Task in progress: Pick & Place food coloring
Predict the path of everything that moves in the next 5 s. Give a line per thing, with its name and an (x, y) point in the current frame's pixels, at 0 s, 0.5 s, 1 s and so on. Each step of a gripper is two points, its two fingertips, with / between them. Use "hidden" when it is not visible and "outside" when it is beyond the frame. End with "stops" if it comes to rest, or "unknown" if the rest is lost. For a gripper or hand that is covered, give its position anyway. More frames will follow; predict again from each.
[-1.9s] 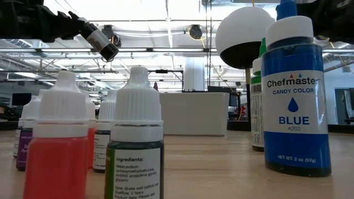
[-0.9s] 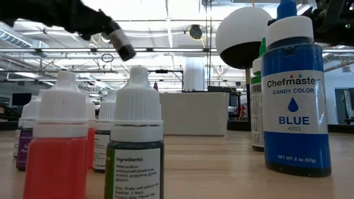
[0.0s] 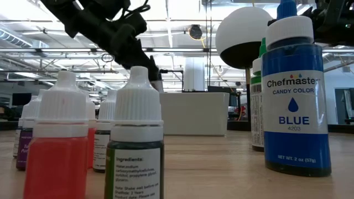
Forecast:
white plastic bin: (182, 114) (182, 114) (182, 114) (182, 114) (182, 114) (180, 114) (176, 114) stops
robot's left gripper: (159, 73)/(159, 71) (159, 84)/(159, 82) (159, 92)/(159, 93) (160, 98)/(160, 98) (158, 102)/(158, 102) (155, 103)/(156, 103) (150, 97)/(151, 97) (150, 98)/(150, 98) (158, 87)/(158, 87) (141, 31)/(138, 29) (105, 20)/(105, 20)

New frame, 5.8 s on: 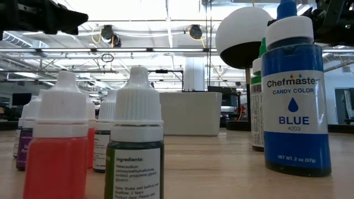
robot's left gripper: (88, 17)/(88, 17) (78, 21)/(78, 21) (76, 30)/(76, 30) (77, 31)/(77, 31) (79, 31)/(76, 30) (83, 32)/(81, 32) stops
robot's right gripper: (273, 23)/(273, 23) (273, 23)/(273, 23) (273, 23)/(273, 23) (273, 23)/(273, 23) (273, 22)/(273, 22) (273, 24)/(273, 24) (271, 24)/(271, 24) (252, 17)/(252, 17) (228, 4)/(225, 6) (258, 1)/(240, 14) (270, 24)/(244, 39)

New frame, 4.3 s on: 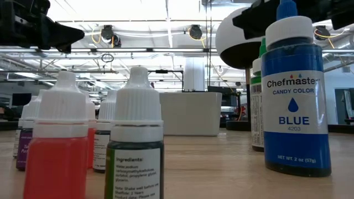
large green food coloring bottle: (267, 99) (267, 99) (267, 99) (268, 99) (259, 84) (261, 55) (266, 44) (271, 47) (269, 43) (267, 37) (226, 53)
robot's right gripper: (247, 5)/(234, 14) (272, 12)/(247, 27) (274, 39)/(247, 54) (272, 57)/(246, 68) (260, 44)/(245, 51) (269, 11)/(259, 17) (281, 13)/(274, 19) (283, 16)/(277, 22) (283, 17)/(277, 23) (279, 9)/(273, 15) (212, 10)/(211, 14)

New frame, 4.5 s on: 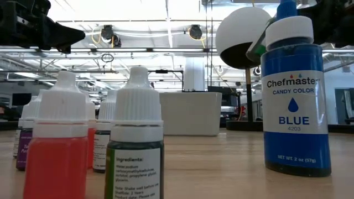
large green food coloring bottle: (267, 37) (226, 53) (185, 69) (174, 82) (170, 95) (168, 105) (167, 109) stops
robot's right gripper: (279, 9)/(273, 15) (212, 10)/(211, 14) (177, 48)/(178, 52) (167, 72)/(169, 74) (167, 84)/(170, 86) (165, 89)/(167, 90) (163, 97)/(166, 98) (162, 96)/(167, 99) (158, 83)/(163, 86) (162, 55)/(167, 58) outside

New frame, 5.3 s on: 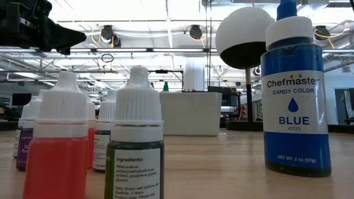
robot's right gripper: outside outside outside (263, 21)/(263, 21) (274, 7)/(274, 7) (279, 6)/(279, 6) (279, 6)/(279, 6) (279, 6)/(279, 6) (277, 9)/(277, 9) outside outside

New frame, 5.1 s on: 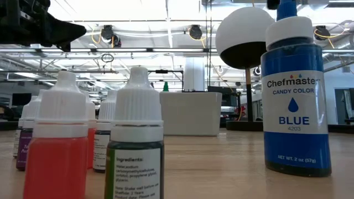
large blue food coloring bottle: (294, 93) (294, 93) (294, 93) (294, 93) (294, 93) (291, 92) (287, 92) (287, 74) (294, 30) (301, 3) (298, 6)
robot's right gripper: outside outside outside outside/(238, 7) (313, 12)/(242, 45) (295, 19)/(241, 44) (295, 20)/(247, 44) (282, 25)/(253, 38) outside outside outside

